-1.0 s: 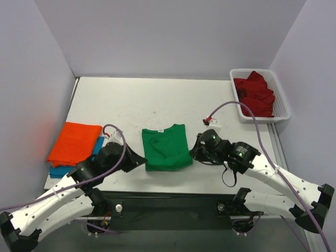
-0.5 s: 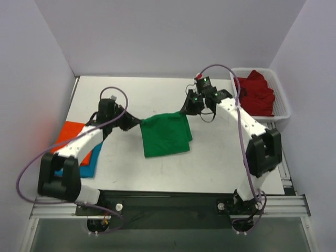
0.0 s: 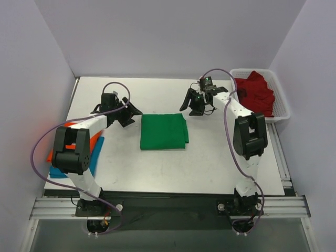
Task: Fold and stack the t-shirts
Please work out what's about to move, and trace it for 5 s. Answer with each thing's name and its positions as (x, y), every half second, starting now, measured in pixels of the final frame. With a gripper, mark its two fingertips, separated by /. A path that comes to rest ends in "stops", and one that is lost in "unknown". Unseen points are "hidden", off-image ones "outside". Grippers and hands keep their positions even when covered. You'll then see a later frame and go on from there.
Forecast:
green t-shirt: (163, 132) (163, 132) (165, 132) (168, 132) (169, 132) (158, 129) (130, 117) (101, 114) (82, 116) stops
robot's left gripper: (134, 121)/(142, 113) (136, 134)/(147, 127) (134, 139)/(146, 132) (141, 136)/(152, 130) (153, 133)/(153, 133) (140, 128)/(140, 128) (112, 112)/(112, 112) (81, 110)/(81, 110) (67, 105)/(67, 105) (69, 103)/(69, 103) (66, 99)/(66, 99)
robot's right gripper: (180, 110)/(188, 113) (177, 129)/(183, 130) (186, 139)/(186, 139) (189, 138)/(189, 138) (188, 133)/(192, 134) (197, 129)/(202, 130) (196, 135)/(201, 137) stops

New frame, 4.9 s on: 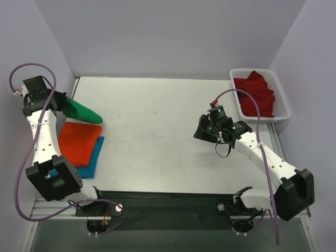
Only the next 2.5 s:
green t-shirt: (81, 112) (79, 129) (75, 141) stops
robot's left gripper: (67, 99)/(67, 99) (60, 128)/(60, 128) (66, 155)/(70, 136) (109, 141)/(123, 130) (145, 154)/(162, 153) (144, 150)/(161, 149)
robot's right gripper: (194, 136)/(199, 137) (192, 137)/(197, 139) (189, 143)/(194, 144) (193, 144)/(199, 145) (203, 146)/(210, 148) (206, 147)/(213, 148)

